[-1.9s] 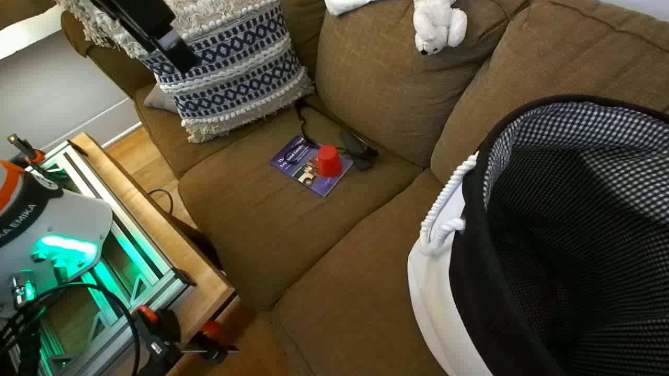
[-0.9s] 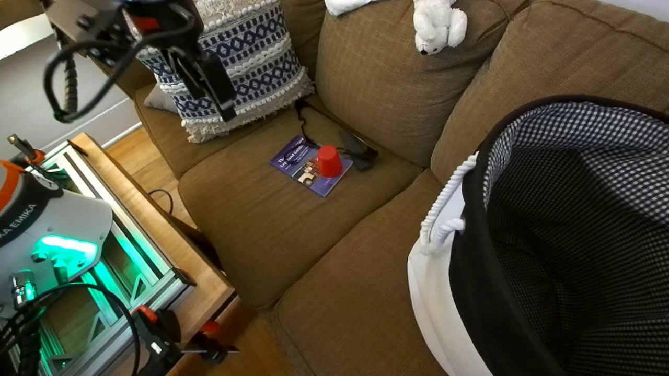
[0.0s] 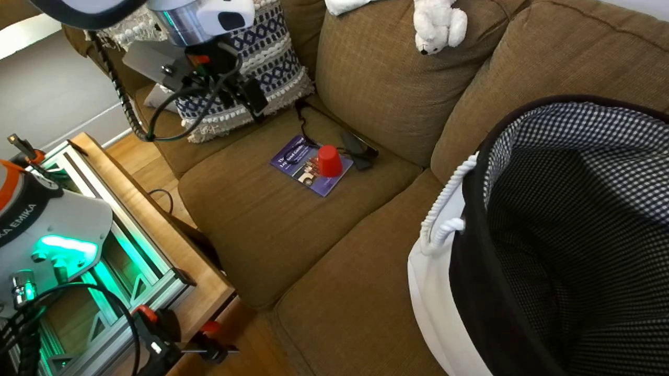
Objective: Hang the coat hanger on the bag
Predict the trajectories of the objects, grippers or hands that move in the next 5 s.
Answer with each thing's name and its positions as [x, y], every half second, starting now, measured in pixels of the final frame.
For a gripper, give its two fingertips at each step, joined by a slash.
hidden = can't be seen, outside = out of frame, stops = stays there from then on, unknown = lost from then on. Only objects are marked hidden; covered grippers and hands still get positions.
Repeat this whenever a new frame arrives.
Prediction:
black coat hanger: [328, 137] [328, 137] [328, 137] [328, 137] [328, 137] [328, 137] [330, 135] [331, 134] [331, 129] [330, 117] [338, 107]
gripper: [261, 121]/[232, 106] [247, 128]/[219, 116] [282, 148]/[258, 137] [292, 142]/[270, 131] [298, 141]/[280, 129] [302, 148]/[288, 134] [303, 154]/[295, 145] [305, 155]/[296, 144] [300, 146]/[298, 144] [298, 137]/[297, 136] [286, 119]/[284, 118]

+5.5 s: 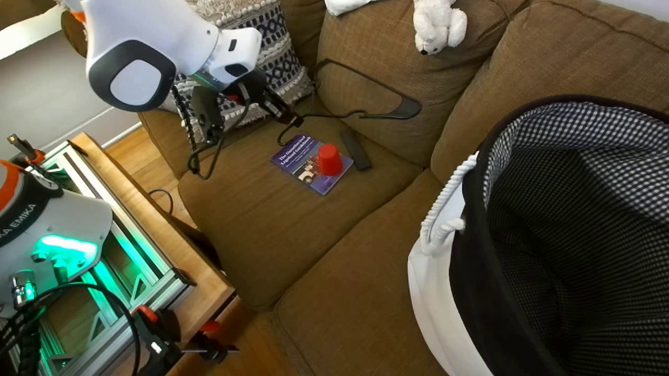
black coat hanger: [349, 98] [356, 94] [355, 131] [338, 133] [320, 137] [308, 143] [302, 137] [327, 160] [351, 184] [365, 191] [373, 187]
gripper: [299, 122]/[298, 120] [306, 120]/[305, 118] [301, 157]/[299, 156] [294, 156]/[291, 155] [293, 165]/[289, 165] [299, 161]/[295, 162] [310, 142]/[306, 144] [341, 145]/[337, 147] [415, 138]/[411, 140] [409, 192]/[404, 195] [417, 176]/[410, 179]

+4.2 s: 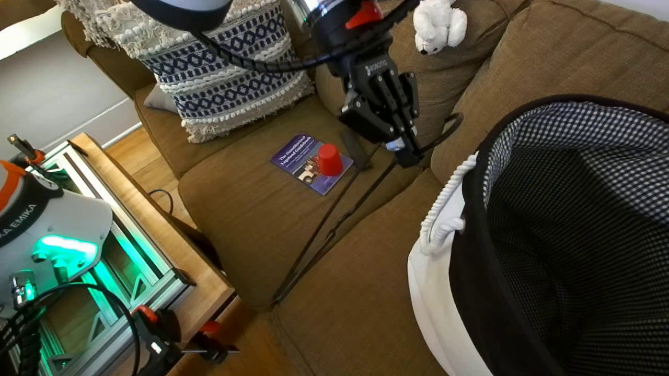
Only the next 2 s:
black coat hanger: [361, 193] [368, 189] [376, 185] [378, 188] [381, 191]
gripper: [418, 161]/[415, 164] [411, 185]/[405, 188] [423, 178]/[416, 181] [446, 189]/[440, 191] [433, 194]/[427, 196]

